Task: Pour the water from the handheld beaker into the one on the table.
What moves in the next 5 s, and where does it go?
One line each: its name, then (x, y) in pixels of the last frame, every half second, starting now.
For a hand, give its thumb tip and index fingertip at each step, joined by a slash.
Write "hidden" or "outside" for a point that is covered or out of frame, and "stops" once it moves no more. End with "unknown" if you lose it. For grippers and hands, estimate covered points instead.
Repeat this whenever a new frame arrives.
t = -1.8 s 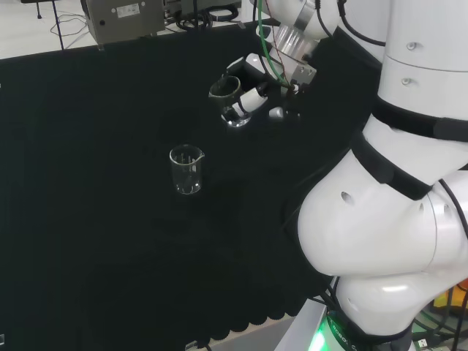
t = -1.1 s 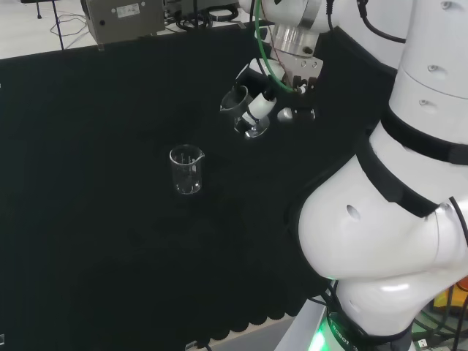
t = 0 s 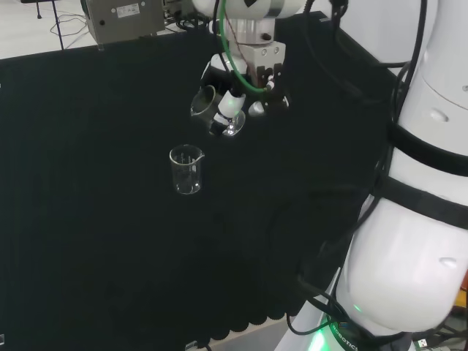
clear glass beaker: (217, 112) (209, 124) (227, 134) (231, 137) (225, 137) (220, 137) (215, 137) (215, 136) (214, 134) (212, 133) (209, 132)
black and white robot hand: (214, 131)/(203, 89) (207, 143)/(192, 103) (223, 151)/(211, 112) (227, 153)/(212, 115) (221, 152)/(207, 115) (216, 151)/(202, 115) (211, 150)/(197, 115) (211, 149)/(197, 115) (210, 149)/(196, 114) (208, 148)/(194, 114) (204, 148)/(191, 114)

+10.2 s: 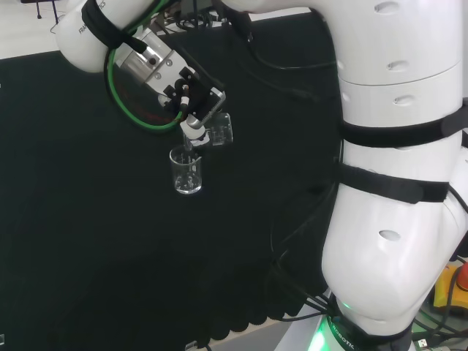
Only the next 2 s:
clear glass beaker: (208, 129) (206, 127) (207, 124) (209, 118) (213, 116)
black and white robot hand: (202, 148)/(189, 113) (202, 145)/(188, 110) (204, 139)/(189, 104) (207, 136)/(194, 97) (211, 134)/(198, 94)

